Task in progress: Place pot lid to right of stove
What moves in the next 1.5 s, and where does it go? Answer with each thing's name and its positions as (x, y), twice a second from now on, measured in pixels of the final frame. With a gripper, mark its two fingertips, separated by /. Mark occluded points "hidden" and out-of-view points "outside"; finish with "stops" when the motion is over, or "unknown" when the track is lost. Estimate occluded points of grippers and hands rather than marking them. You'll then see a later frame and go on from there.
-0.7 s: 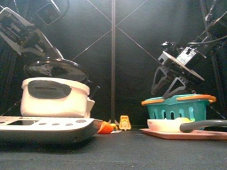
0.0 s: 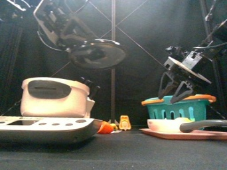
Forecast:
dark glass pot lid: (98, 54) (137, 63) (153, 103) (159, 141)
left gripper: (100, 44)/(96, 46) (138, 49)/(133, 52) (156, 64)/(151, 73) (162, 70)/(159, 86)

